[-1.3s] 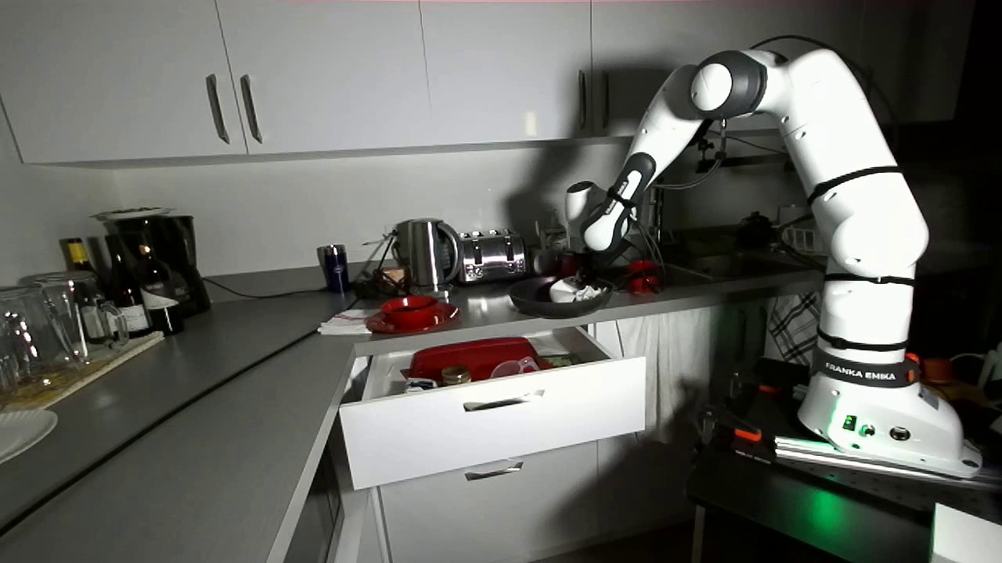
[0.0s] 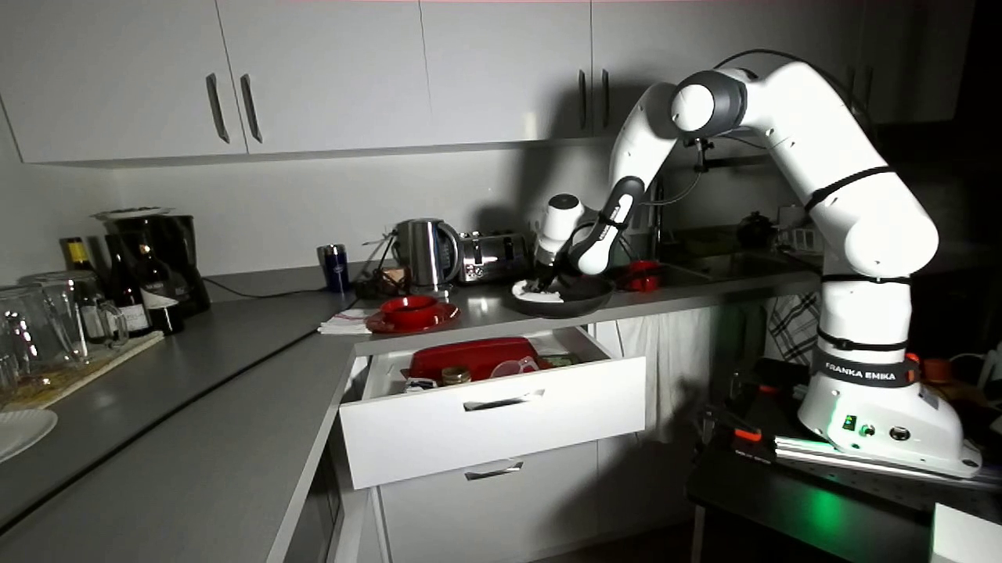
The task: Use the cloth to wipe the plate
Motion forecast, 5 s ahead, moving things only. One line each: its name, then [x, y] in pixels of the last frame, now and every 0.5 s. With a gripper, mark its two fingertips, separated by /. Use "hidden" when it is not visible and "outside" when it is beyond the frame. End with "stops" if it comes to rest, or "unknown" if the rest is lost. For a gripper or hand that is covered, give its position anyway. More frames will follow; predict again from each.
white cloth with red stripes: [537, 292] [540, 294] [540, 289] [521, 276] [502, 260] [493, 255] [478, 260] [469, 265] [464, 270] [462, 277] [471, 291]
gripper: [538, 297]/[536, 300] [541, 302]/[539, 303] [547, 292]/[544, 293] [519, 264]/[516, 264] [507, 236]/[504, 235] [504, 220]/[500, 219] [492, 230]/[489, 228] [484, 240]/[481, 239] [485, 251]/[481, 249] [484, 253]/[474, 249] [490, 248]/[468, 239]

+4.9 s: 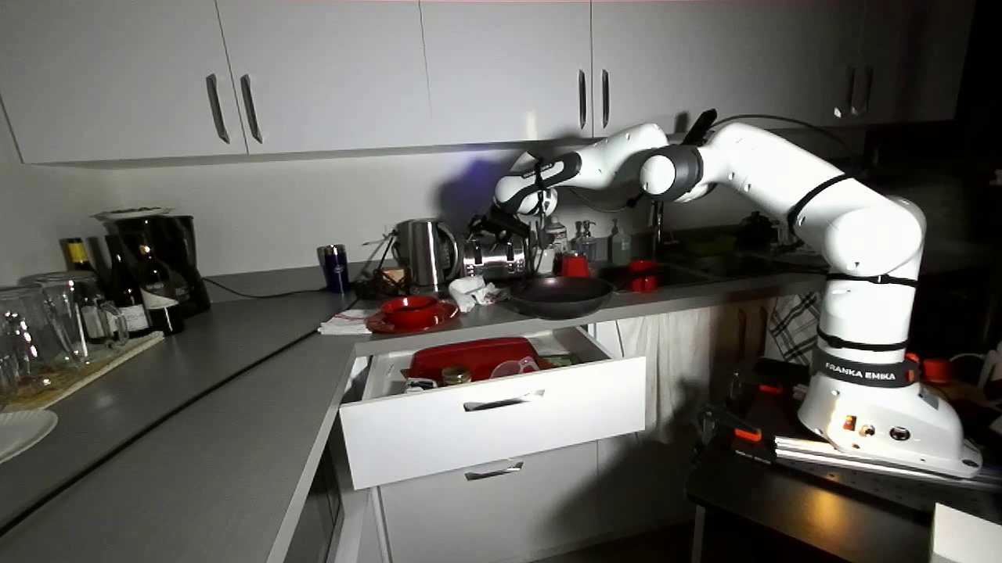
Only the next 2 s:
gripper: [489, 249]/[468, 240] [487, 239]/[464, 229] [497, 228]/[473, 220] [528, 245]/[504, 243] [543, 250]/[519, 250]

